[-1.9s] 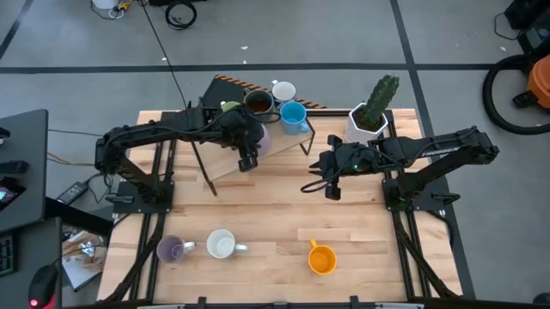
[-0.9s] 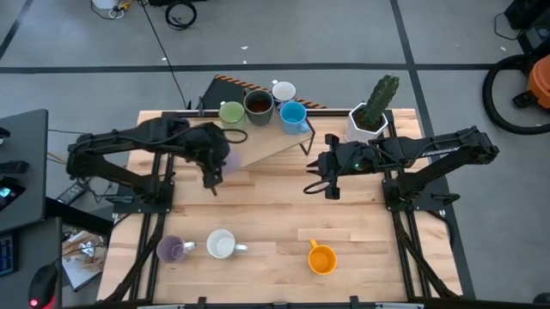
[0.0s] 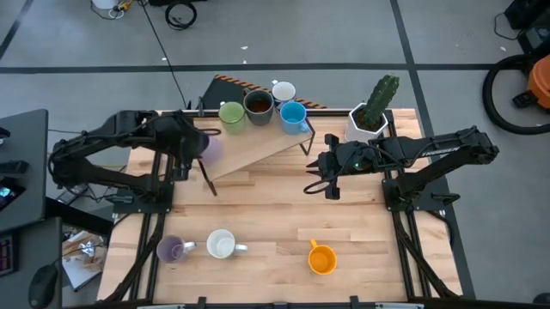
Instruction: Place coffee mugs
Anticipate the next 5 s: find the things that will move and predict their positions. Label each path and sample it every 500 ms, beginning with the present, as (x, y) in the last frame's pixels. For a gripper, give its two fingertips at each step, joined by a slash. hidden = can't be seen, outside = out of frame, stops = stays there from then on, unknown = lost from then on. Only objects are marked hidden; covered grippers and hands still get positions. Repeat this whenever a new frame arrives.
lavender ribbed mug: (207, 148) (206, 135) (207, 131) (209, 131) (209, 131) (209, 131) (209, 131) hidden hidden (209, 131) (209, 131)
robot's left gripper: (203, 153)/(202, 156) (203, 142)/(202, 145) (204, 136)/(204, 139) (208, 137)/(208, 140) (208, 137)/(208, 140) (209, 135)/(208, 140) (207, 121)/(207, 132) (210, 97)/(214, 107) (242, 137)/(244, 146) (241, 175)/(242, 183) (242, 182)/(243, 190)
robot's right gripper: (307, 172)/(307, 168) (306, 172)/(306, 167) (306, 173)/(306, 169) (304, 172)/(304, 168) (302, 171)/(302, 166) (302, 171)/(302, 166) (302, 170)/(302, 166) (302, 170)/(302, 166) (302, 165)/(302, 161) (295, 163)/(295, 159) (269, 154)/(269, 150)

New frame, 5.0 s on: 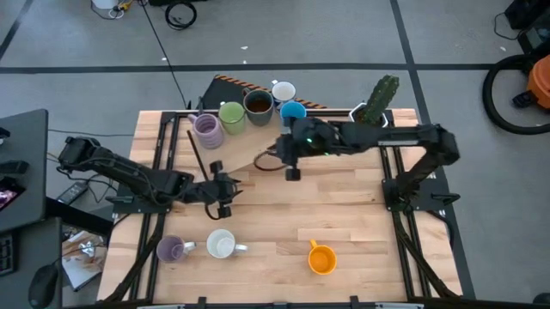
robot's left gripper: (242, 182)/(243, 190) (235, 178)/(238, 186) (238, 180)/(241, 188) (225, 160)/(228, 168) (216, 143)/(220, 150) (208, 125)/(213, 131) (212, 126)/(217, 131) (215, 130)/(220, 136) (209, 135)/(212, 141) (208, 136)/(210, 143) (209, 136)/(208, 143)
robot's right gripper: (269, 154)/(269, 150) (249, 144)/(249, 140) (262, 137)/(262, 133) (286, 144)/(286, 144) (289, 152)/(289, 150) (288, 156)/(289, 154) stops

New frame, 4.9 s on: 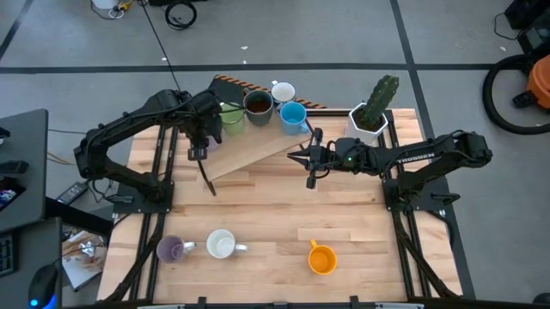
robot's left gripper: (209, 135)/(209, 143) (208, 136)/(206, 144) (208, 137)/(204, 145) (210, 142)/(205, 148) (212, 138)/(209, 148) (218, 129)/(217, 144) (232, 137)/(234, 148) (226, 159)/(228, 166) (227, 155)/(226, 161) (221, 155)/(219, 160) (220, 155)/(218, 160)

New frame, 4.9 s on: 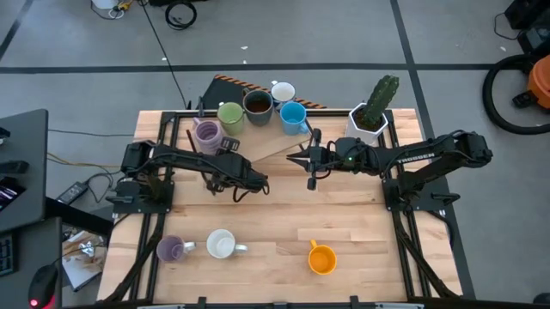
robot's left gripper: (220, 154)/(218, 160) (228, 159)/(226, 166) (226, 155)/(225, 161) (224, 154)/(223, 160) (224, 161)/(225, 167) (226, 174)/(226, 175) (222, 163)/(222, 167) (215, 158)/(215, 160) (214, 154)/(214, 155) stops

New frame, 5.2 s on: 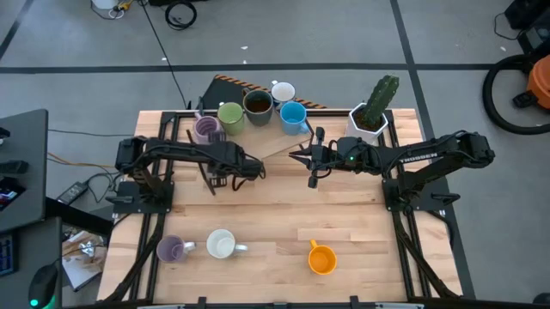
large white mug: (223, 245) (223, 245) (223, 245) (223, 245) (223, 245) (223, 245) (223, 245) (223, 245) hidden hidden (242, 210)
robot's left gripper: (214, 154)/(214, 155) (219, 155)/(219, 157) (228, 170)/(228, 172) (225, 220)/(225, 222) (225, 245)/(225, 247) (226, 247)/(228, 255) (223, 247)/(224, 254) (218, 256)/(217, 264) (231, 250)/(231, 258) (238, 244)/(238, 245) (244, 222)/(244, 223)
robot's right gripper: (289, 155)/(289, 154) (289, 155)/(289, 154) (289, 155)/(289, 154) (287, 169)/(287, 168) (288, 179)/(288, 178) (289, 181)/(289, 180) (289, 180)/(289, 178) (289, 179)/(289, 178) (289, 179)/(289, 178) (290, 181)/(290, 180) (294, 181)/(294, 179)

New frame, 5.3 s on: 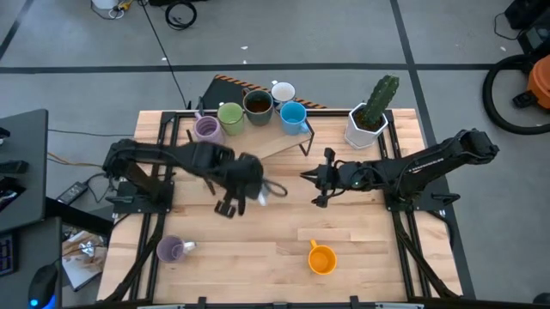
large white mug: (253, 186) (261, 151) (260, 137) (261, 137) (262, 137) (264, 136) (266, 136) (266, 135) (266, 131) stops
robot's left gripper: (250, 193)/(249, 194) (256, 157)/(255, 158) (258, 145)/(257, 147) (258, 143)/(257, 146) (264, 136)/(261, 145) (269, 134)/(266, 142) (271, 132)/(267, 140) (273, 130)/(270, 138) (273, 127)/(270, 135) (269, 140)/(268, 148) (263, 177)/(261, 186)

